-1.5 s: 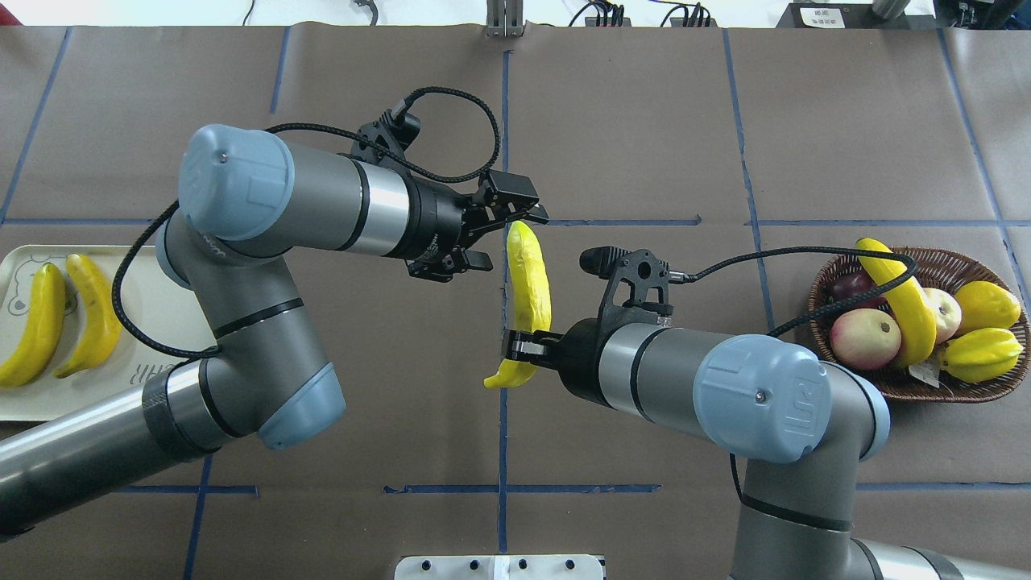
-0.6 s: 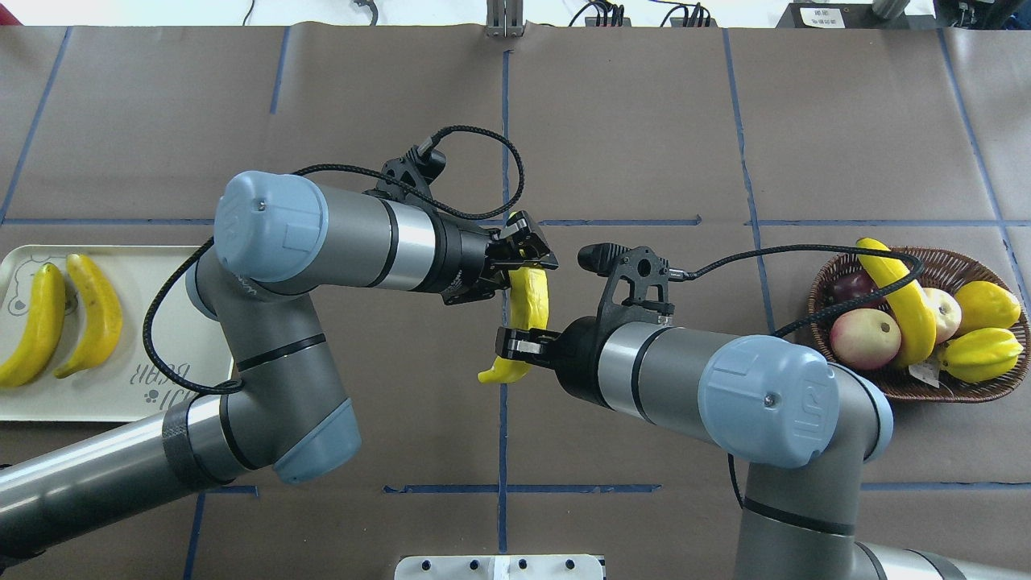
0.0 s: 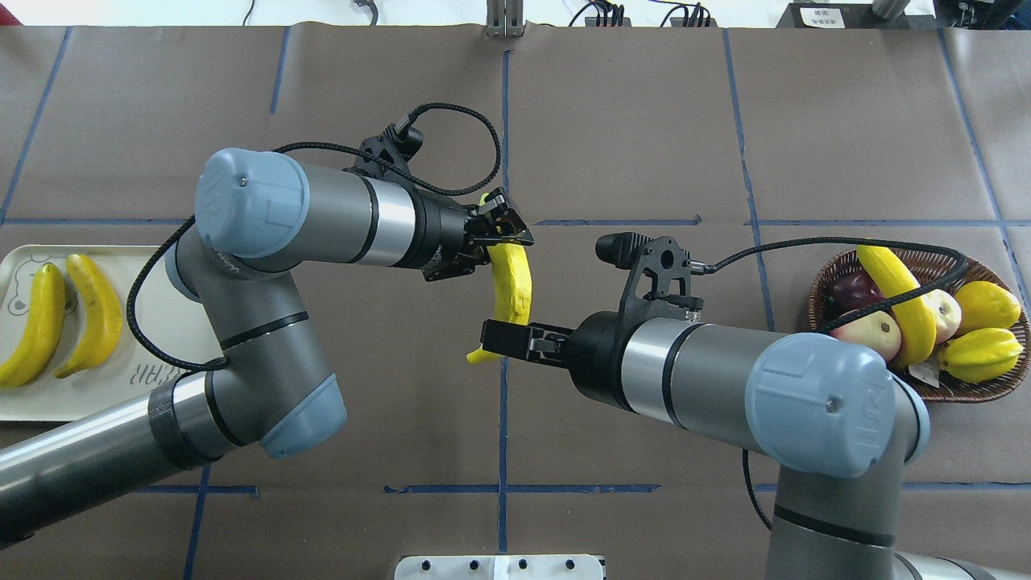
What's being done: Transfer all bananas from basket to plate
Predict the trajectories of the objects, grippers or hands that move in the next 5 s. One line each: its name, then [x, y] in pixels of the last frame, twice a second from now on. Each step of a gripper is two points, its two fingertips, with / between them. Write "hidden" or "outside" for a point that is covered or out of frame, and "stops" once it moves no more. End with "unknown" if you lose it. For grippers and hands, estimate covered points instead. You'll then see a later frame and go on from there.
greenish-yellow banana: [507, 280] [365, 292] [223, 304] [142, 314] [131, 319] [120, 325] stops
yellow banana: [902, 301] [902, 301] [902, 301] [902, 301] [902, 301] [902, 301] [902, 301] [902, 301] [914, 283] [926, 263] [916, 237]
robot's left gripper: [512, 255]/[530, 241] [402, 231]/[418, 218] [225, 257]/[244, 249] [129, 297]/[152, 290] [158, 273]/[213, 254] [221, 249]/[276, 226] [243, 252]/[298, 231] [249, 251]/[304, 229] [252, 250]/[307, 228] [266, 243]/[320, 222] [275, 241]/[328, 219]
robot's right gripper: [487, 332]/[554, 342] [527, 335]/[593, 345] [633, 276]/[698, 291] [698, 241]/[763, 253] [801, 253]/[867, 253] [890, 290]/[957, 280] [897, 307]/[959, 298] [888, 320]/[943, 310] [894, 323]/[920, 318] [921, 305]/[946, 301] [911, 253]/[932, 253]

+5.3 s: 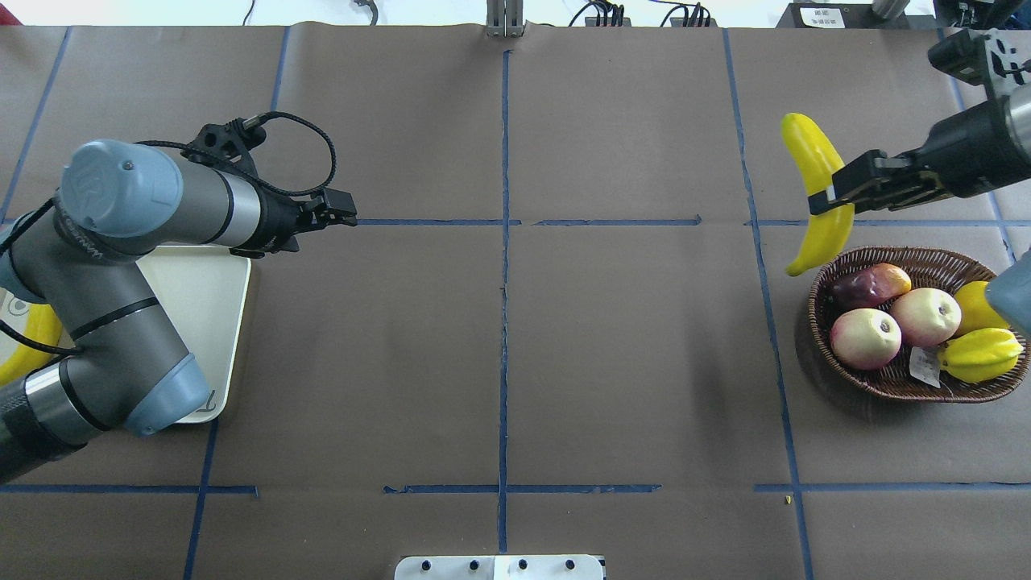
yellow banana: [822, 193] [669, 229] [587, 281] [548, 302] [542, 304] [540, 305] [540, 306] [543, 309] [532, 297] [490, 258] [384, 278]
robot's left gripper: [299, 243]/[352, 220] [354, 237]/[405, 205] [418, 228]/[464, 184] [493, 252]/[543, 207] [507, 270]/[556, 228] [518, 293]/[567, 253] [530, 294]/[568, 264] [541, 287]/[561, 271] [534, 277]/[554, 262] [490, 238]/[508, 223] [396, 224]/[413, 210]
robot's right gripper: [807, 209]/[828, 213] [650, 243]/[671, 249] [573, 303]/[592, 307] [534, 328]/[553, 331] [527, 329]/[547, 331] [525, 328]/[545, 331] [525, 328]/[545, 330] [524, 326]/[549, 330] [520, 321]/[567, 329] [544, 327]/[589, 334] [630, 290]/[672, 301]

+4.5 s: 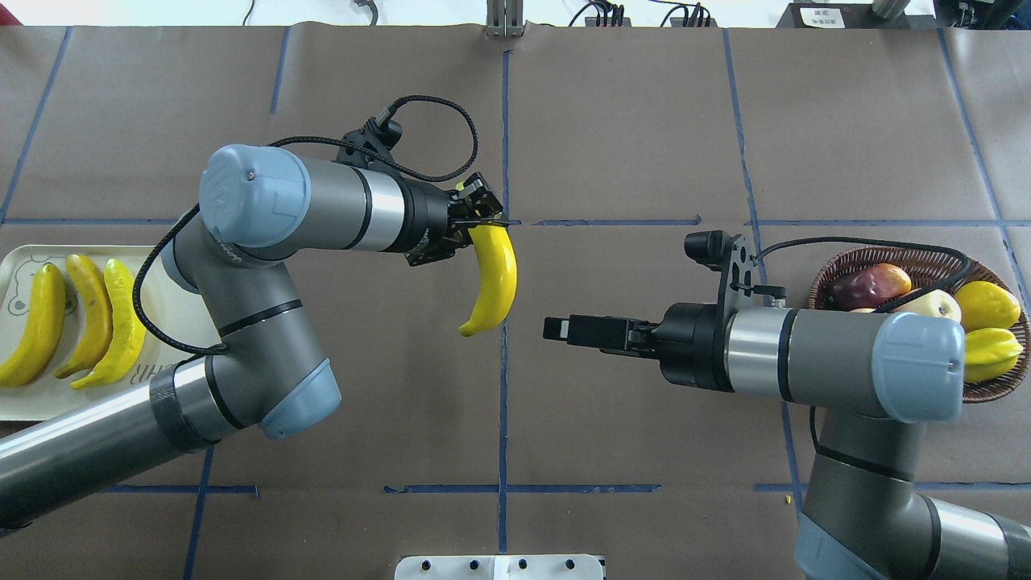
yellow banana: [490, 258] [383, 278] [275, 298] [168, 319] [176, 322] stops
robot's left gripper: [489, 238]/[507, 222] [395, 224]/[412, 210] [239, 258]/[260, 247] [165, 297]/[187, 287] [140, 294]/[190, 278] [120, 279]/[183, 263] outside/[44, 212] outside outside stops
robot's right gripper: [545, 327]/[590, 334] [631, 289]/[674, 300] [768, 218]/[819, 225] [829, 209]/[885, 204] [850, 201]/[907, 195] [908, 189]/[966, 179] [1022, 186]/outside outside outside outside outside

